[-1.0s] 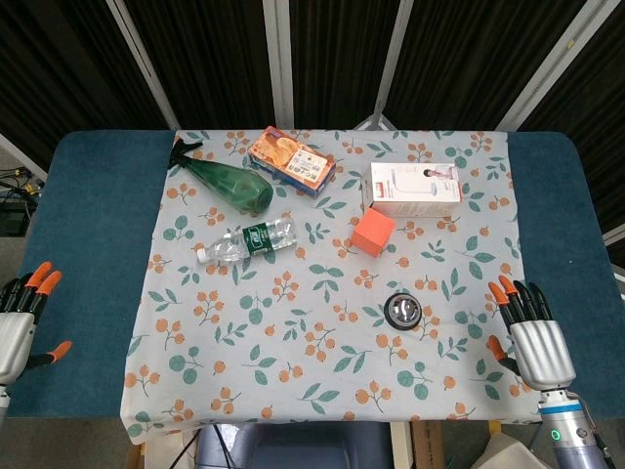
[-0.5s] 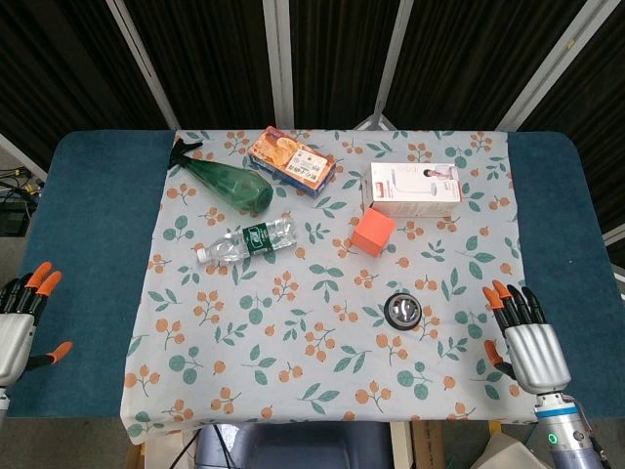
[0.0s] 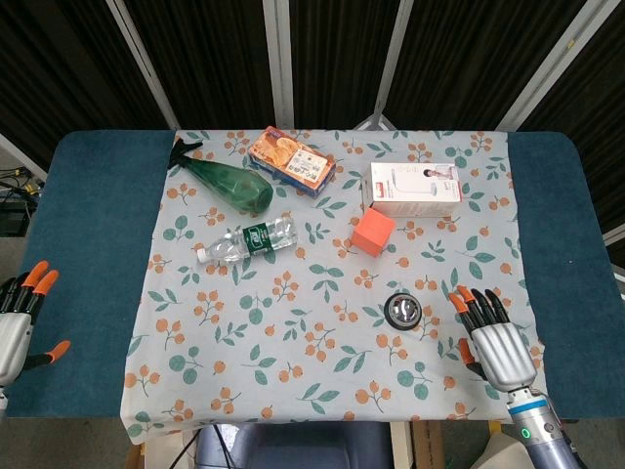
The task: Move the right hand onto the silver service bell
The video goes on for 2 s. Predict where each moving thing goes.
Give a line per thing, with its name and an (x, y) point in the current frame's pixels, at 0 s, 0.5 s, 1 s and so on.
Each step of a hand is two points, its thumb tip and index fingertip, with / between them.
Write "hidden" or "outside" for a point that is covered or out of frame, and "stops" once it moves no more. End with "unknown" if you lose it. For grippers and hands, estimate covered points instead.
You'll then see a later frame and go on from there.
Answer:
right robot hand: (462, 340)/(450, 294) (429, 338)/(411, 297) (420, 339)/(397, 301) (418, 338)/(395, 301) (436, 323)/(419, 283)

